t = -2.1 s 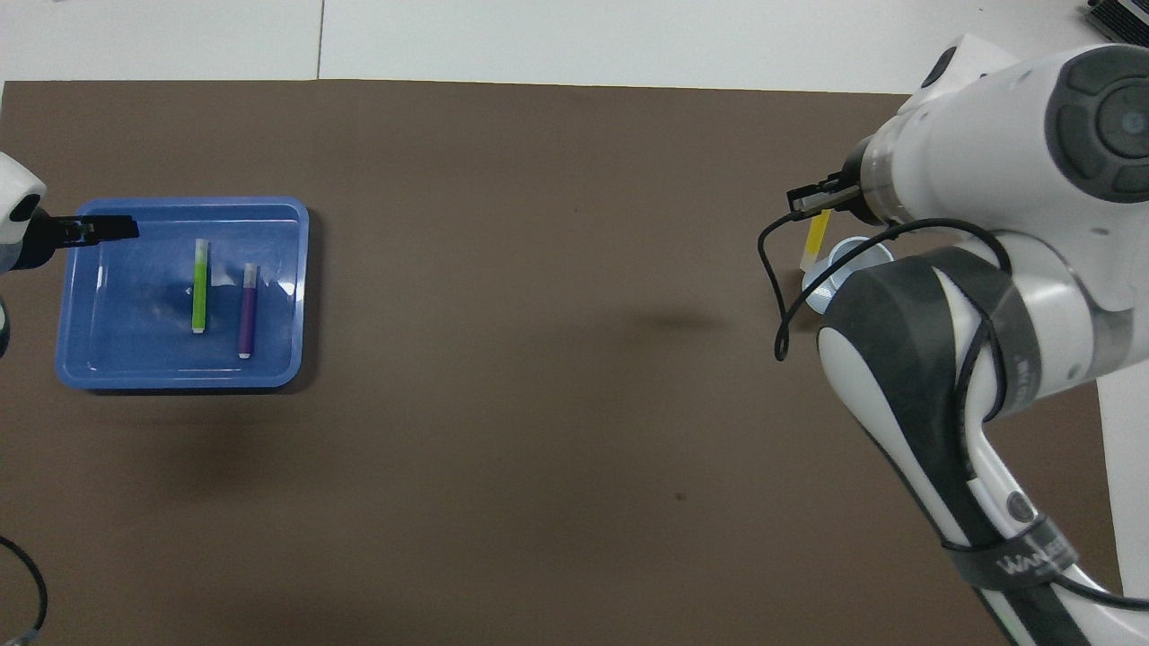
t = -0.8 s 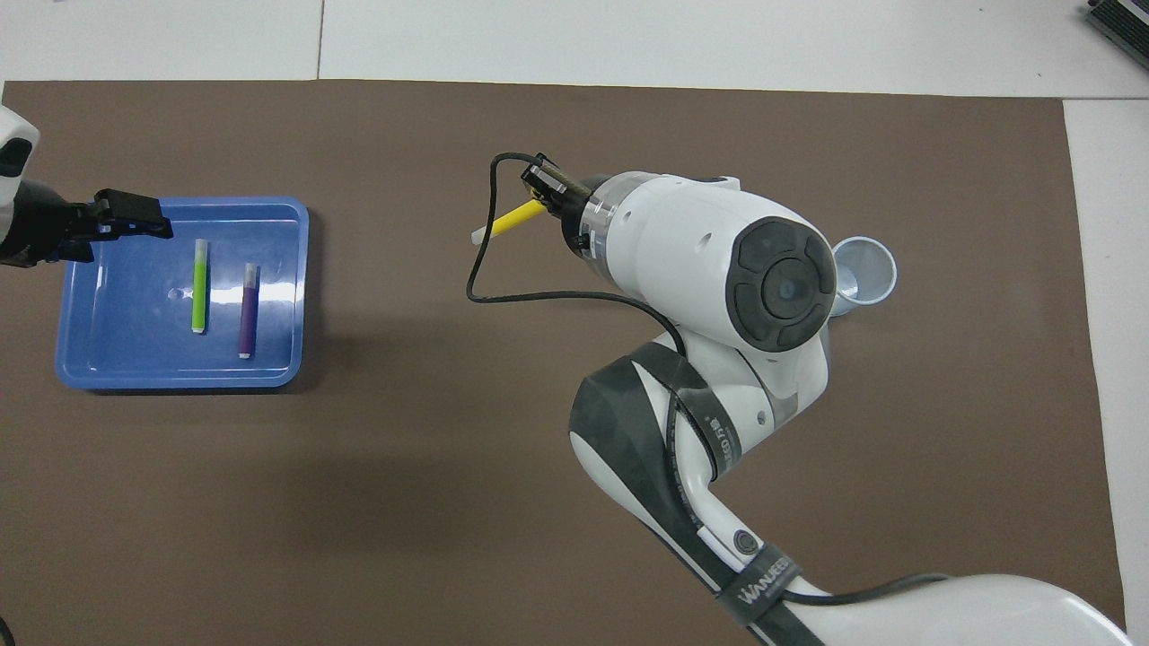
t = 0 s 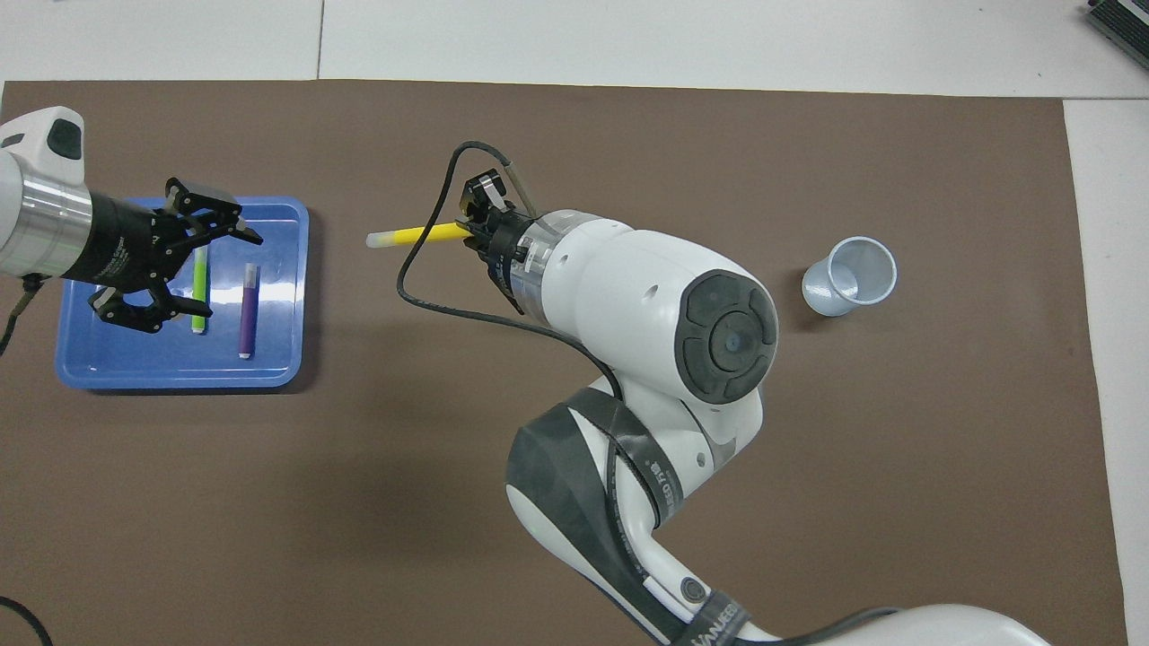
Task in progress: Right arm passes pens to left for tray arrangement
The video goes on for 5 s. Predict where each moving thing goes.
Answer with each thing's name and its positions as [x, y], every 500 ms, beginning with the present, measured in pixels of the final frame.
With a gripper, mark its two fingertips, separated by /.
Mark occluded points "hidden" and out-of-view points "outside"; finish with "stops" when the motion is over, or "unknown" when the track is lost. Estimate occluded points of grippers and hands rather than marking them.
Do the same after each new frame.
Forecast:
yellow pen: [420, 235] [403, 254] [387, 269] [382, 282] [382, 285] [382, 285] [382, 285] [361, 299] [330, 306] [251, 308] [171, 309]
robot's left gripper: [253, 239]/[207, 305] [285, 227]/[267, 313] [329, 235]/[314, 323] [347, 245]/[339, 329] [368, 252]/[365, 325] [379, 267]/[377, 308] [377, 274]/[377, 291] [366, 276]/[364, 292] [323, 288]/[319, 303] [248, 293]/[239, 304] [157, 298]/[144, 302]
robot's right gripper: [470, 236]/[463, 220] [453, 256]/[447, 241] [432, 271]/[426, 256] [433, 286]/[427, 271] [430, 288]/[424, 273] [430, 288]/[424, 273] [428, 290]/[422, 276] [427, 299]/[418, 276] [473, 306]/[445, 233] [611, 290]/[560, 230] [770, 279]/[703, 235]

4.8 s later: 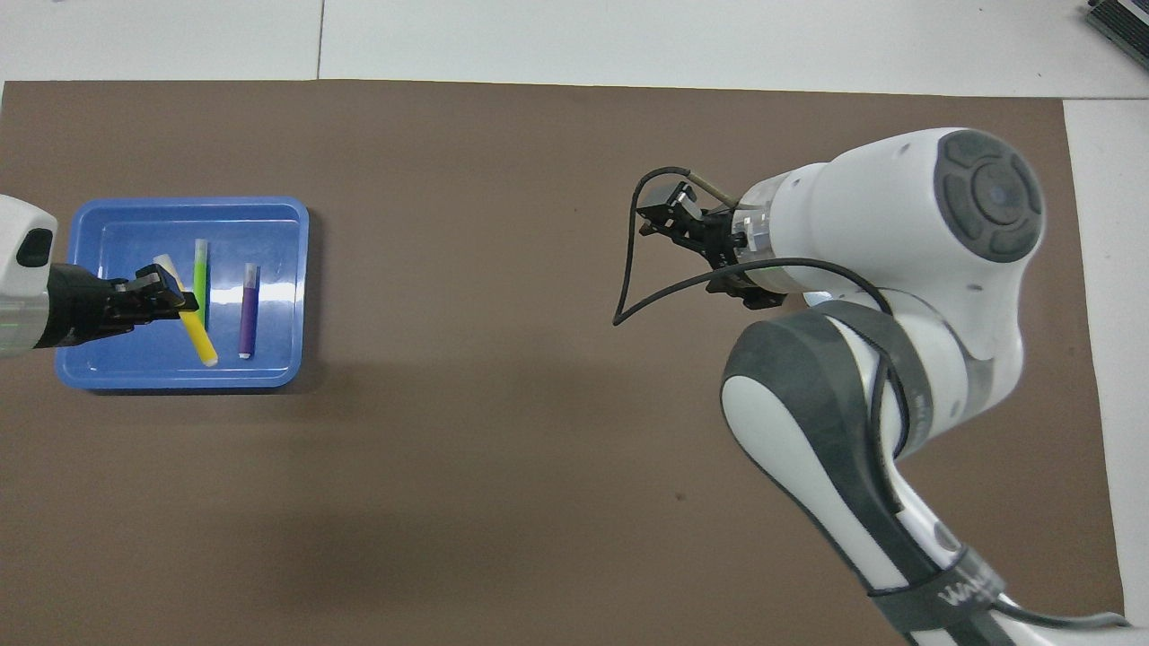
yellow pen: [187, 310] [151, 305] [127, 287] [110, 277] [121, 287] [132, 299] stops
robot's left gripper: [195, 300]/[184, 307] [139, 283]/[124, 285] [125, 272]/[110, 272] [112, 271]/[98, 271] [125, 279]/[112, 279] [138, 297]/[126, 297] [150, 287]/[97, 286] [129, 253]/[58, 251] [116, 248]/[42, 246] [128, 240]/[44, 231] [121, 237]/[23, 233]
robot's right gripper: [702, 281]/[642, 228] [867, 280]/[791, 250] [1005, 271]/[919, 257] [1022, 269]/[935, 261] [1043, 263]/[950, 264] [1078, 263]/[985, 263] [1073, 262]/[979, 264] [1064, 263]/[972, 263] [1068, 264]/[976, 263] [1071, 274]/[980, 273] [1071, 274]/[979, 273]

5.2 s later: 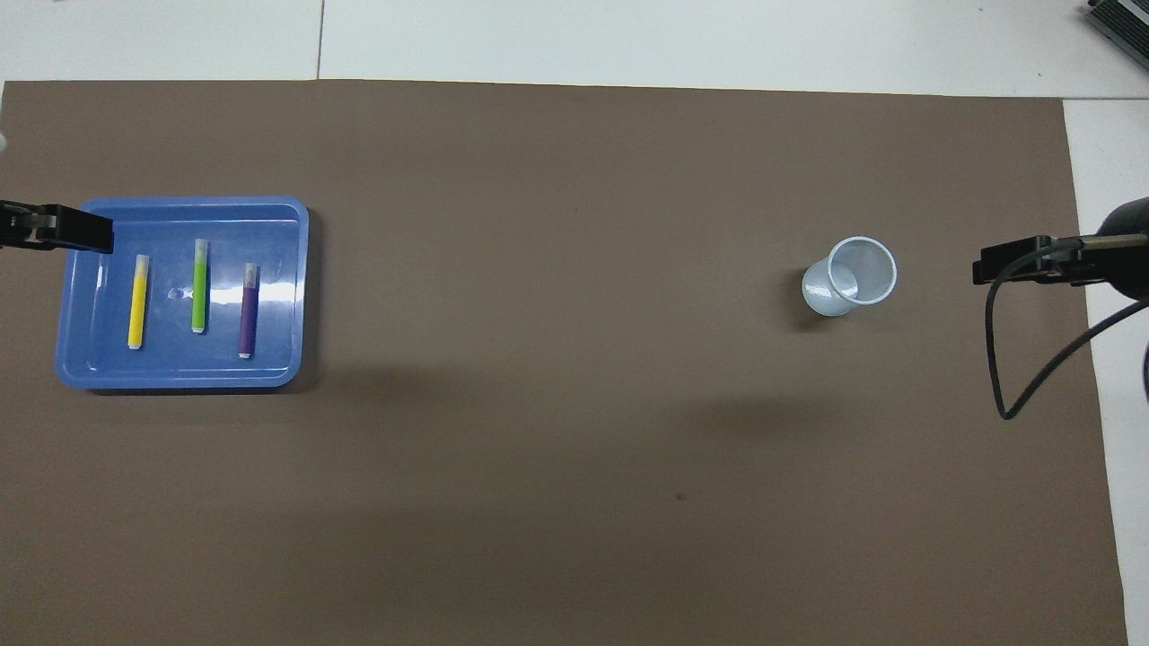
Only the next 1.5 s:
robot's left gripper: [97, 242]/outside [107, 265]/[1, 261] stops

